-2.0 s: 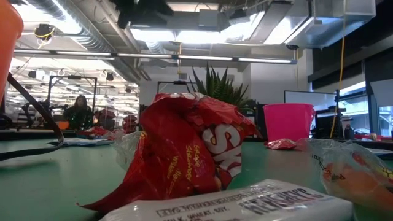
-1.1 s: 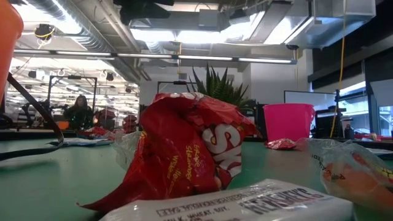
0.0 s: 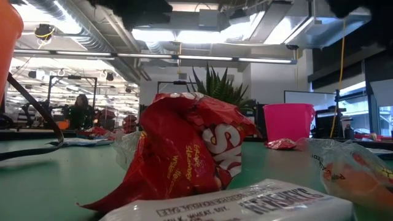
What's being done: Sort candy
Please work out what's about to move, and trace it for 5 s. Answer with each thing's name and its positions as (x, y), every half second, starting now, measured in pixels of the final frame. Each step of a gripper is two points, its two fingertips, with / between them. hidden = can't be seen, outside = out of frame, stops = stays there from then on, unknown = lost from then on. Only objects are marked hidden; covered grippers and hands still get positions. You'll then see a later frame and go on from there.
robot's left gripper: (170, 19)/(172, 10) (166, 21)/(167, 12) (166, 23)/(167, 13) (166, 24)/(167, 14) stops
robot's right gripper: (386, 49)/outside (369, 114)/(385, 119) (352, 140)/(383, 146) (358, 149)/outside (382, 154)/outside (368, 119)/(370, 120) outside/(392, 129) outside outside/(391, 152) outside/(369, 146) outside/(378, 158)

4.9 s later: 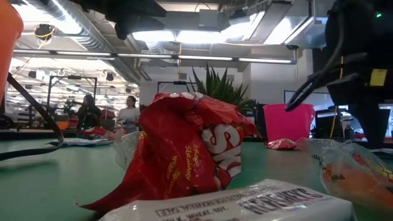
white and blue candy packet: (384, 153) (383, 152) (368, 124) (338, 66) hidden hidden hidden hidden hidden hidden hidden
robot's left gripper: (165, 26)/(166, 15) (165, 26)/(166, 14) (165, 26)/(166, 14) (165, 26)/(166, 15) (165, 27)/(166, 16) (164, 28)/(167, 16) (164, 27)/(166, 15) (164, 27)/(166, 15) (165, 30)/(167, 19) (167, 37)/(170, 28) (167, 37)/(170, 27)
robot's right gripper: outside/(378, 155) outside/(379, 161) (363, 146)/(354, 143) (331, 85)/(324, 87) outside outside outside outside/(347, 24) (300, 96)/(296, 94) (286, 136)/(289, 135) (278, 141)/(282, 141)

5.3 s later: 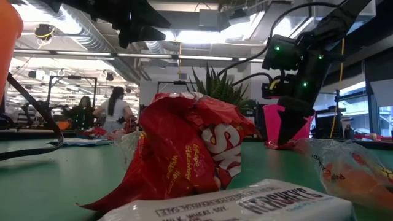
small red candy packet: (281, 144) (275, 125) (261, 95) (224, 36) (209, 34) (202, 34) (199, 30) (182, 16) (166, 3) hidden hidden
robot's left gripper: (167, 37)/(170, 27) (167, 37)/(170, 27) (167, 36)/(171, 26) (175, 15)/(179, 2) (192, 21)/(196, 6) (191, 41)/(197, 28) (193, 37)/(196, 30) (196, 30)/(196, 30) outside outside outside
robot's right gripper: (279, 147)/(282, 145) (279, 138)/(280, 138) (261, 92)/(261, 92) (226, 31)/(226, 31) (209, 33)/(209, 33) (204, 30)/(205, 30) (204, 27)/(204, 28) (204, 27)/(204, 28) (219, 15)/(225, 25) (223, 21)/(229, 31) (223, 22)/(230, 32)

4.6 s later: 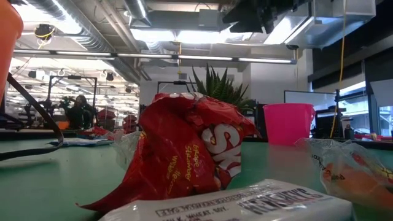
blue and white candy bar: (72, 142) (72, 142) (72, 142) (72, 142) (72, 142) (72, 142) (72, 142) (68, 139) (67, 134) (86, 96) (146, 17)
robot's left gripper: outside outside outside outside (84, 57)/(87, 52) (85, 117)/(92, 114) (76, 136)/(84, 135) (70, 148)/(78, 150) (72, 143)/(74, 144) (101, 100)/(102, 100) (174, 12)/(174, 11)
robot's right gripper: (223, 22)/(230, 31) (223, 22)/(230, 32) (224, 24)/(230, 34) (226, 28)/(231, 37) (226, 28)/(231, 38) (220, 50)/(226, 56) (214, 53)/(220, 57) (213, 52)/(219, 56) (213, 52)/(219, 56) (210, 45)/(217, 51) outside/(196, 16)

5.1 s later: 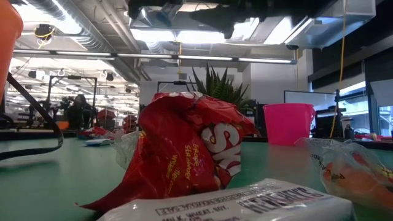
blue and white candy bar: (158, 1) (186, 5) (192, 1) (192, 1) hidden hidden hidden hidden hidden hidden hidden
robot's left gripper: (180, 4)/(181, 3) outside outside outside outside outside outside outside outside outside outside
robot's right gripper: outside/(190, 15) outside/(179, 7) outside/(179, 4) outside (200, 2)/(199, 4) outside outside outside outside outside outside

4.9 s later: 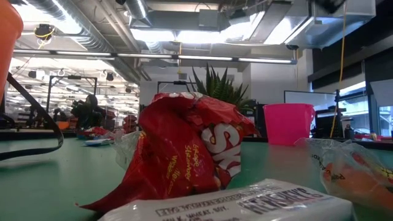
orange candy in clear wrapper: (355, 175) (355, 175) (355, 175) (341, 172) (327, 169) (298, 118) (268, 68) (248, 32) (268, 57) (284, 77) (291, 85)
robot's right gripper: outside outside/(286, 15) (324, 20)/(271, 50) (331, 109)/(269, 116) (356, 161)/(299, 155) (307, 165)/(302, 164) (254, 53)/(253, 53) (250, 35)/(250, 35) (268, 60)/(268, 60) (285, 79)/(285, 79) (289, 83)/(294, 84)

